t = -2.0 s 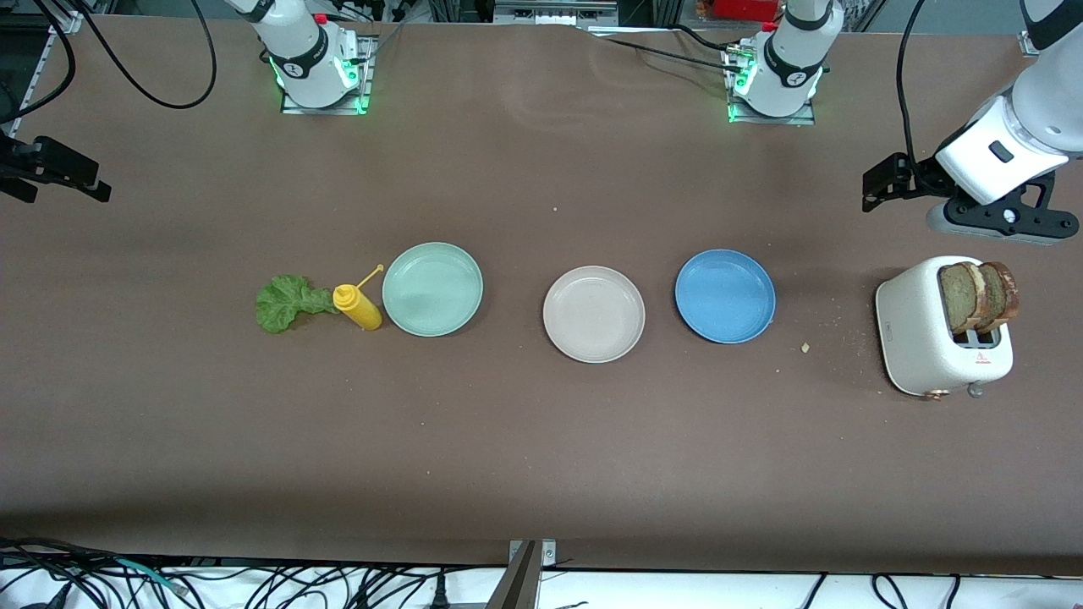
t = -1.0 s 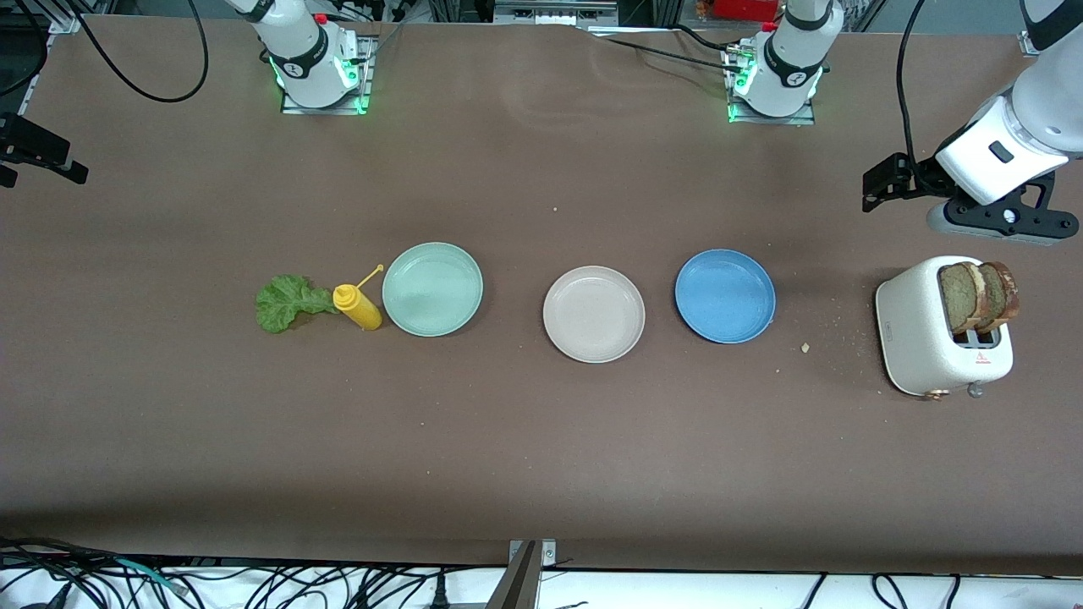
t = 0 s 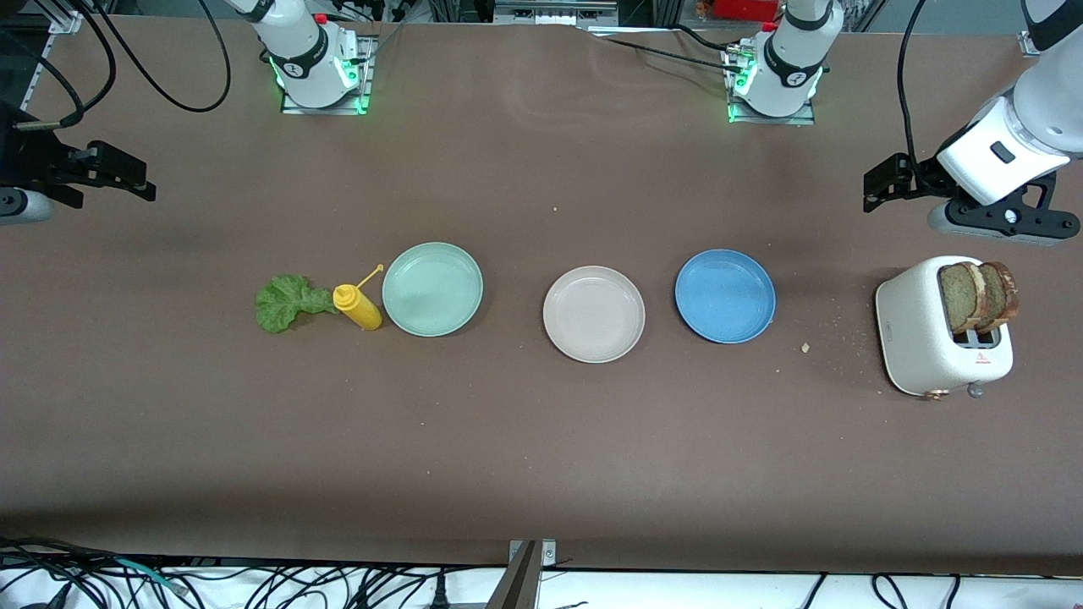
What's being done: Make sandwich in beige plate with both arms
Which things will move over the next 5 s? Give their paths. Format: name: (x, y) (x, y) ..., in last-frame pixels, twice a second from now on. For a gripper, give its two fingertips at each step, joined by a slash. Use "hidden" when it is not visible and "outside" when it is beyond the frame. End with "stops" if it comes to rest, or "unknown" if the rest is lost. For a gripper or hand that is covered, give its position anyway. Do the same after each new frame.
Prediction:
robot's left gripper: (868, 205)/(935, 215) (868, 205)/(935, 215) (868, 205)/(935, 215) (868, 205)/(935, 215) (870, 205)/(937, 215) (870, 205)/(937, 215) (870, 205)/(937, 215) (917, 227)/(985, 230) (949, 280)/(1013, 285) (941, 293)/(999, 298) (938, 290)/(984, 293)
robot's right gripper: (83, 200)/(149, 194) (84, 203)/(150, 197) (82, 204)/(148, 198) (78, 207)/(145, 201) (77, 207)/(144, 202) (77, 207)/(144, 202) (77, 207)/(144, 202) (77, 207)/(144, 202) (86, 211)/(152, 205) (104, 207)/(169, 200) (139, 206)/(204, 194)

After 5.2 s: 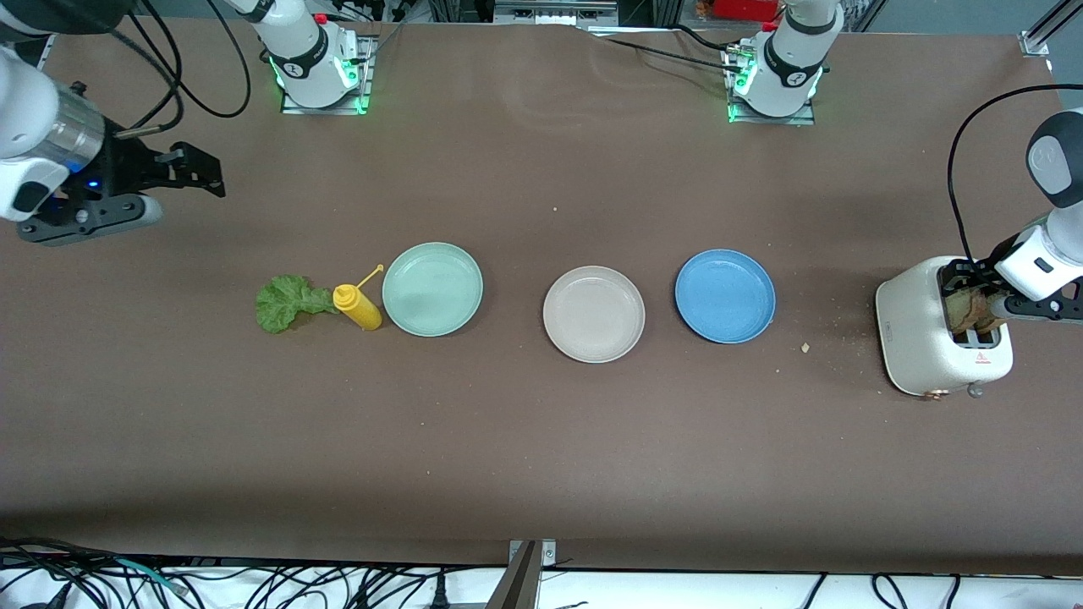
bread slice: (961, 298) (960, 293) (974, 271) (831, 272) (693, 283) (649, 296) (622, 304) (595, 313) stops
robot's left gripper: (943, 291)/(976, 293) (966, 285)/(974, 286) (994, 258)/(1000, 259) (839, 249)/(844, 251) (701, 271)/(705, 272) (651, 302)/(653, 304) (620, 316)/(622, 318) (611, 312)/(613, 314) (604, 310)/(610, 316) (624, 311)/(645, 333) (675, 304)/(700, 335)
robot's right gripper: (154, 206)/(218, 191) (175, 203)/(239, 185) (184, 201)/(248, 182) (181, 197)/(245, 179) (180, 197)/(243, 178) (175, 194)/(238, 175) (164, 191)/(225, 171) stops

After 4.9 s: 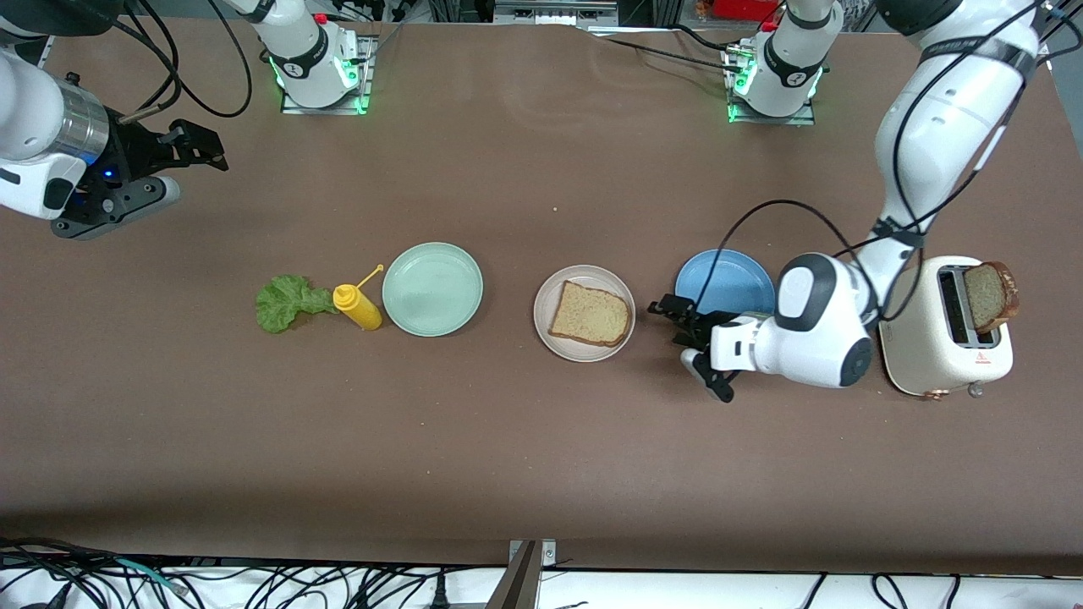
robot's left gripper: (653, 306)/(676, 335) (727, 296)/(763, 325) (819, 258)/(876, 280) (869, 217)/(935, 234) (889, 209)/(959, 222) (894, 195)/(962, 205) stops
robot's right gripper: (162, 190)/(221, 165) (151, 191)/(212, 167) (128, 189)/(191, 167) (99, 179)/(163, 162) (103, 179)/(165, 162) (98, 183)/(159, 167) (96, 185)/(158, 169) (97, 196)/(158, 180) (80, 202)/(142, 188) (87, 219)/(150, 205) (139, 270)/(198, 256)

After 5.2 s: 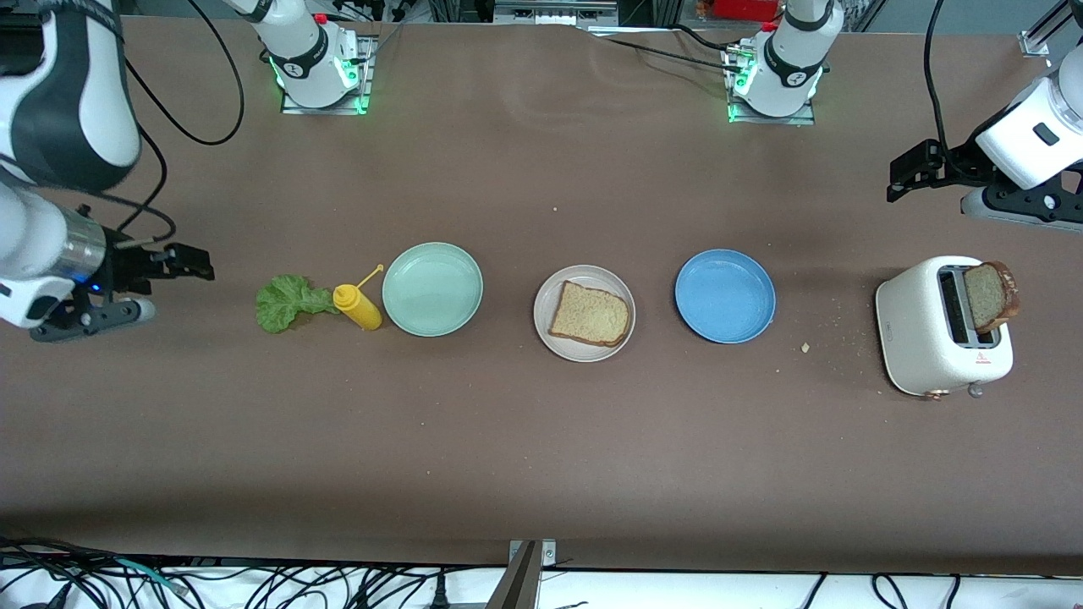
yellow mustard bottle: (357, 306) (357, 306) (357, 306) (357, 306) (357, 306) (357, 306) (357, 306) (357, 306) (359, 302) (372, 299) (387, 298)
robot's right gripper: (150, 287)/(208, 274) (187, 319)/(242, 305) (234, 334)/(285, 306) (276, 331)/(304, 280) (260, 340)/(274, 289) (314, 344)/(322, 298) (338, 329)/(346, 287) (351, 324)/(358, 282) (363, 325)/(370, 284) (368, 322)/(371, 305) (342, 319)/(343, 308)

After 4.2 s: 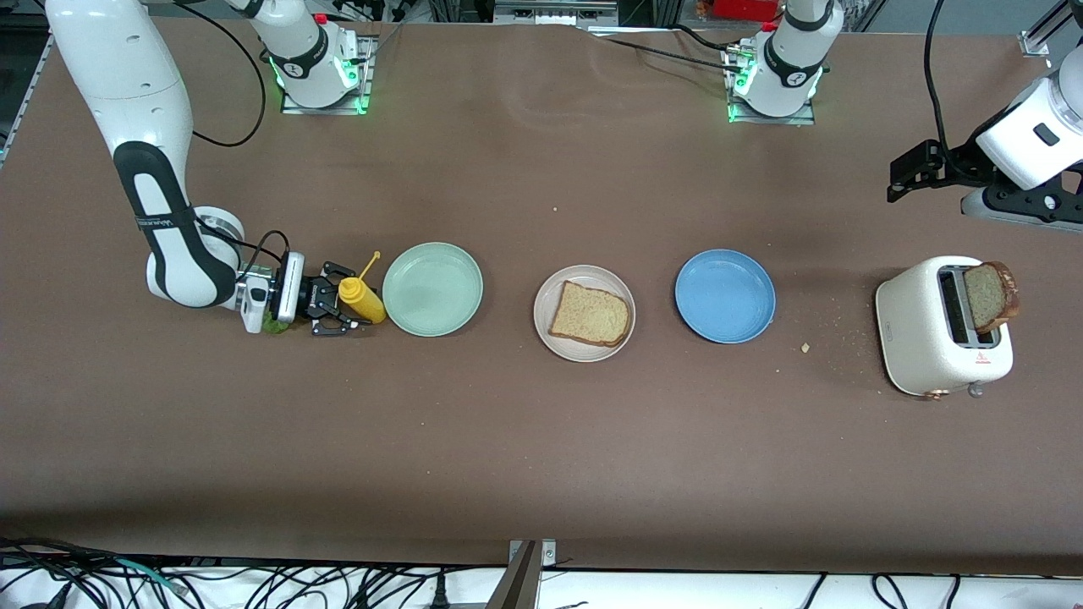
yellow mustard bottle: (360, 299) (376, 298) (392, 297) (410, 296) (472, 291) (513, 288) (505, 289) (487, 290) (453, 295) (411, 301) (368, 307)
robot's right gripper: (369, 321)/(374, 289) (359, 331)/(363, 315) (339, 315)/(340, 304) (380, 311)/(382, 299) (440, 295)/(443, 284) (490, 291)/(492, 283) (495, 292)/(497, 284) (486, 290)/(490, 281) (415, 289)/(421, 277) (356, 325)/(357, 313) (365, 321)/(364, 310)

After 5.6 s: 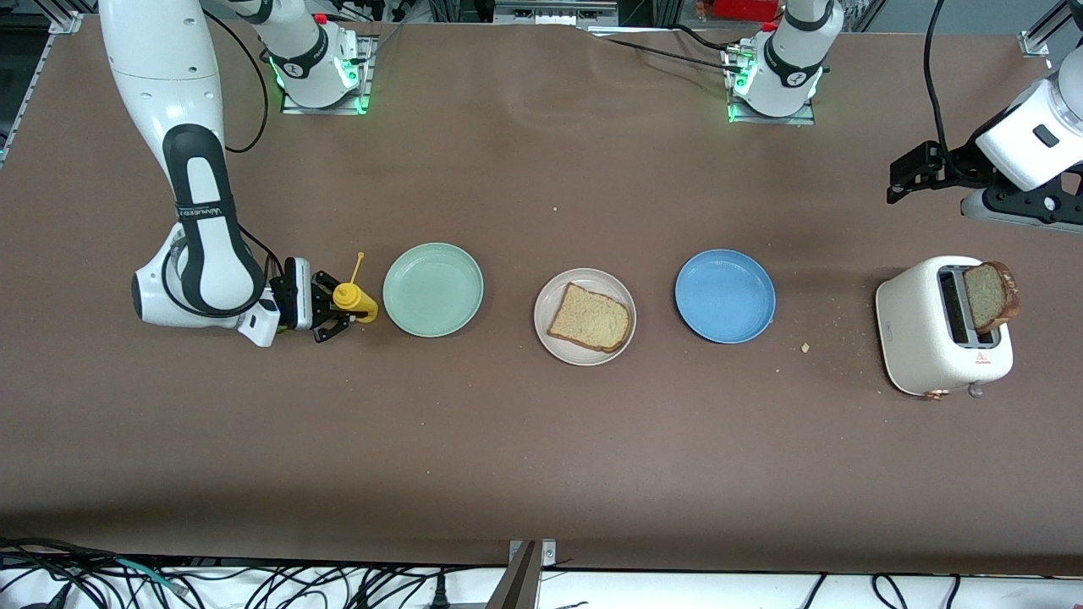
green lettuce leaf: (293, 303) (293, 303) (293, 303) (294, 300) (288, 323) (280, 294) (319, 263) (432, 258) (562, 309) (610, 330) (623, 321)
robot's right gripper: (364, 312)/(363, 303) (334, 332)/(334, 295) (285, 336)/(289, 294) (282, 323)/(283, 305) (258, 326)/(258, 324) (229, 305)/(229, 304) (259, 255)/(259, 253) (403, 251)/(404, 250) (547, 298)/(548, 296) (589, 322)/(590, 321) (592, 306)/(594, 305)

